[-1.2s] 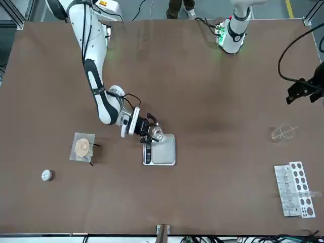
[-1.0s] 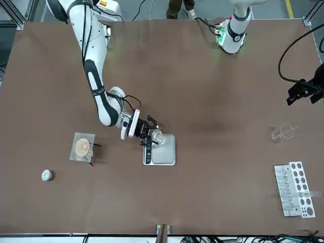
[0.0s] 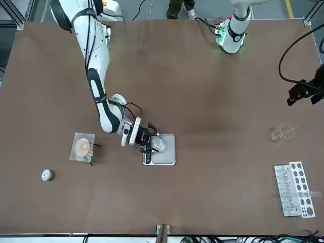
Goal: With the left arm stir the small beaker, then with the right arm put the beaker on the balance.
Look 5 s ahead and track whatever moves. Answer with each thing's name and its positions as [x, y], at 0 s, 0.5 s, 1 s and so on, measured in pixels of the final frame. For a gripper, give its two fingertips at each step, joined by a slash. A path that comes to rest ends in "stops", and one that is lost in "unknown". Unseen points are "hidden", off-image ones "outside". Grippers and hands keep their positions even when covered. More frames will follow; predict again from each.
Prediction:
left gripper: [158, 151]/[161, 138] [157, 154]/[161, 139] [154, 157]/[160, 139] [153, 158]/[159, 138] [151, 157]/[158, 137] [146, 156]/[155, 136] [142, 154]/[152, 135] [137, 153]/[148, 134] [131, 151]/[144, 133] [126, 150]/[140, 134] [120, 144]/[135, 131]
right gripper: [289, 106]/[313, 104] [290, 106]/[314, 104] [291, 106]/[314, 104] [291, 106]/[314, 104] [291, 106]/[314, 104] [288, 104]/[312, 103] [285, 101]/[309, 101] stops

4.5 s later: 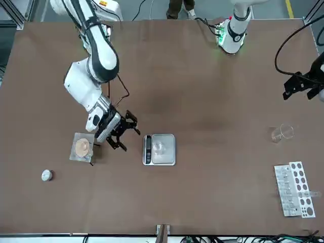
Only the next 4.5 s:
left gripper: [126, 150]/[140, 134] [120, 144]/[135, 131] [113, 137]/[129, 127] [96, 128]/[113, 121] [65, 121]/[84, 119] [43, 109]/[63, 109] [29, 99]/[50, 100] [15, 91]/[36, 93] stops

